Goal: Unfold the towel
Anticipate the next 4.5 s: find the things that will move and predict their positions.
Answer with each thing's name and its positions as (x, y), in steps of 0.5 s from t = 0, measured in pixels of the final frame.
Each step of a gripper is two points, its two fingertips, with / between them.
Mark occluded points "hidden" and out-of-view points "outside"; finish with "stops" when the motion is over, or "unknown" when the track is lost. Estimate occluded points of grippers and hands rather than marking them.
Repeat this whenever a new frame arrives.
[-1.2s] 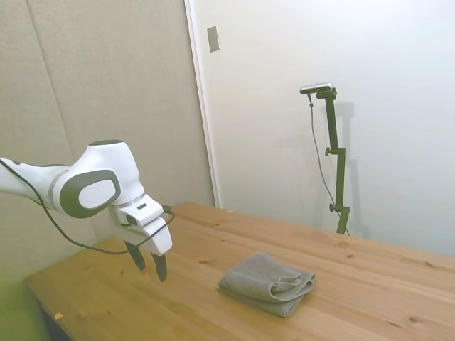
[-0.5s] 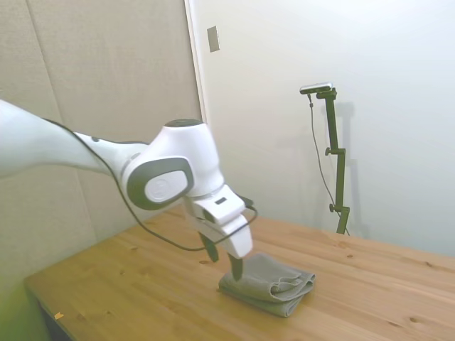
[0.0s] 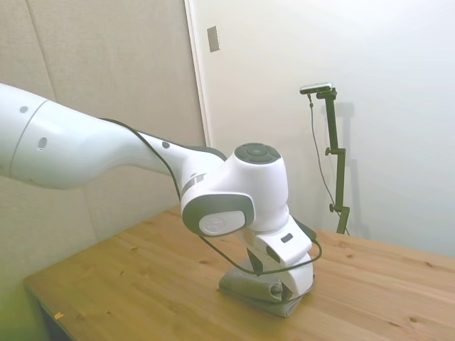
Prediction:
grey towel: (267, 283) (267, 283) (267, 284) (267, 284) (267, 284) (266, 280) (256, 275) (246, 272) (242, 274) (238, 276)
gripper: (286, 299)/(262, 274) (284, 306)/(261, 280) (284, 307)/(262, 283) (281, 303)/(267, 288) (277, 294)/(275, 292) (262, 261)/(262, 261) (224, 227)/(224, 227) (189, 231)/(189, 231) (188, 247)/(184, 246) (200, 244)/(186, 239)

